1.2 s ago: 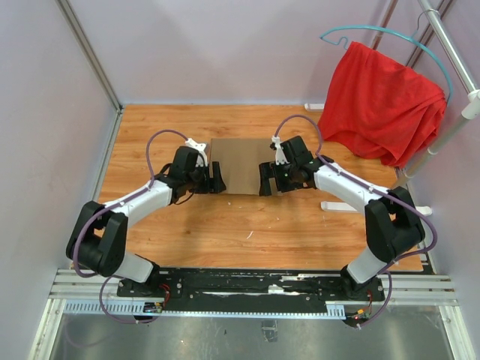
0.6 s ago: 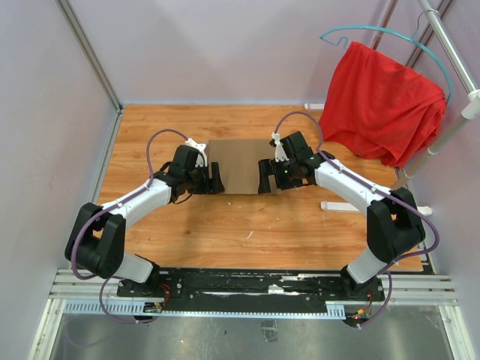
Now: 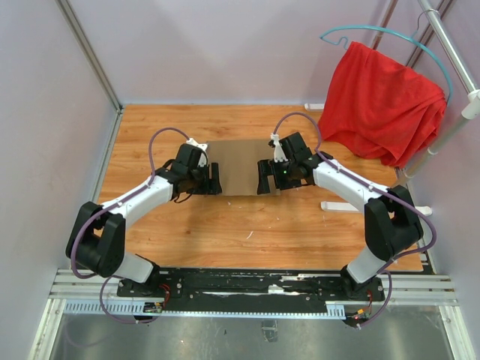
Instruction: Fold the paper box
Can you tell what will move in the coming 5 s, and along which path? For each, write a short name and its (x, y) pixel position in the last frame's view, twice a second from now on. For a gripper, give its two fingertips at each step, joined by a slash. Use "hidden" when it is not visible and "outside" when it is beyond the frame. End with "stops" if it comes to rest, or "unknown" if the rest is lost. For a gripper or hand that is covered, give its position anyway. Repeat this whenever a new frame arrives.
robot's left gripper: (205, 190)/(221, 190) (202, 192)/(218, 192) (200, 191)/(215, 192) (200, 189)/(216, 189) (200, 190)/(216, 190) (199, 192)/(215, 193) (196, 191)/(211, 192) (200, 198)/(207, 198) (203, 200)/(207, 200) (203, 198)/(207, 198) (206, 175)/(211, 175)
robot's right gripper: (258, 192)/(280, 188) (255, 194)/(276, 191) (253, 194)/(272, 193) (255, 189)/(274, 189) (255, 193)/(273, 194) (255, 192)/(273, 193) (256, 192)/(273, 193) (257, 193)/(275, 193) (260, 196)/(277, 196) (262, 172)/(281, 170) (263, 133)/(276, 133)

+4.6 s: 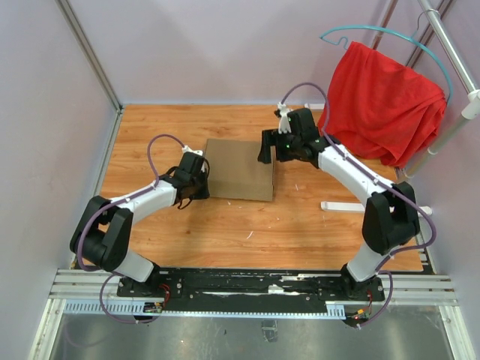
brown cardboard box: (239, 170) (243, 168) (244, 167) (247, 167) (248, 170) (247, 174) (247, 181) (241, 184) (240, 182) (239, 179) (238, 177)
robot's left gripper: (204, 194)/(208, 194) (207, 175)/(211, 174) (207, 180)/(210, 180) (209, 186)/(211, 185) (212, 178)/(213, 178) (208, 176)/(209, 176) (242, 217)/(242, 217) (250, 220)/(250, 220) (258, 213)/(259, 213) (253, 189)/(262, 191) (192, 170)/(217, 172)
robot's right gripper: (259, 159)/(279, 156) (262, 132)/(276, 132) (259, 130)/(271, 131) (256, 138)/(266, 139) (251, 148)/(261, 147) (258, 152)/(269, 152) (270, 167)/(279, 168) (265, 166)/(274, 167) (252, 154)/(263, 152) (256, 152)/(273, 148) (284, 162)/(309, 157)

